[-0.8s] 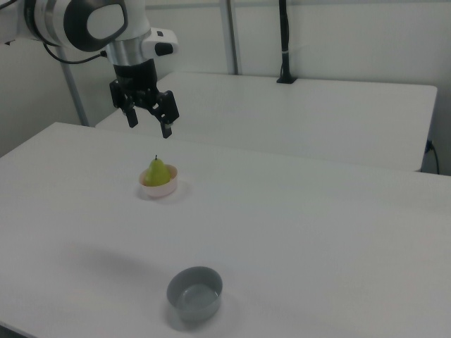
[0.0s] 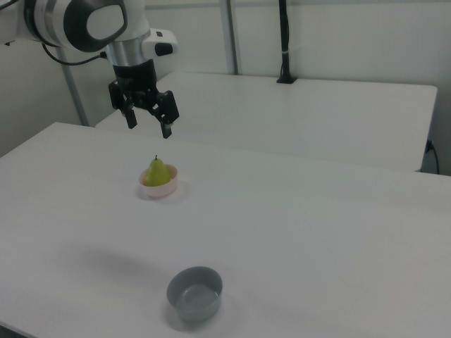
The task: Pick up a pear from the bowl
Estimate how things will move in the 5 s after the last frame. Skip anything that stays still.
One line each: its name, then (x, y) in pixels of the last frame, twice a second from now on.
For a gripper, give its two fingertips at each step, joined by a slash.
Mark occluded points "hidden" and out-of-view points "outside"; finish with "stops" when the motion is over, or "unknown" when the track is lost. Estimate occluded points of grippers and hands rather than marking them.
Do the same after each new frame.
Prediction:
green pear: (158, 173) (158, 173) (158, 173) (158, 173) (158, 173) (158, 173) (158, 172) (158, 159) (159, 146) (154, 135) (153, 126)
gripper: (167, 136)/(135, 127) (170, 136)/(134, 135) (167, 137)/(132, 137) (159, 149)/(130, 148) (163, 161)/(137, 157) (164, 169)/(140, 165) (168, 175)/(149, 173) (167, 174)/(151, 172) (165, 147)/(149, 145) (165, 127)/(149, 124) (156, 124)/(138, 121)

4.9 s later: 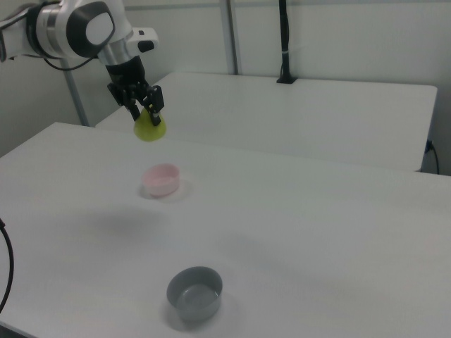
green pear: (149, 125) (171, 130) (194, 135) (233, 159) (246, 181) (254, 203) (258, 209) stops
gripper: (157, 124)/(140, 120) (168, 126)/(147, 123) (203, 131)/(180, 129) (244, 158)/(223, 155) (263, 182)/(243, 179) (267, 202)/(246, 201) (269, 205)/(248, 205) (275, 198)/(243, 197) (261, 178)/(226, 176) (228, 158)/(191, 149) (169, 138)/(138, 122)

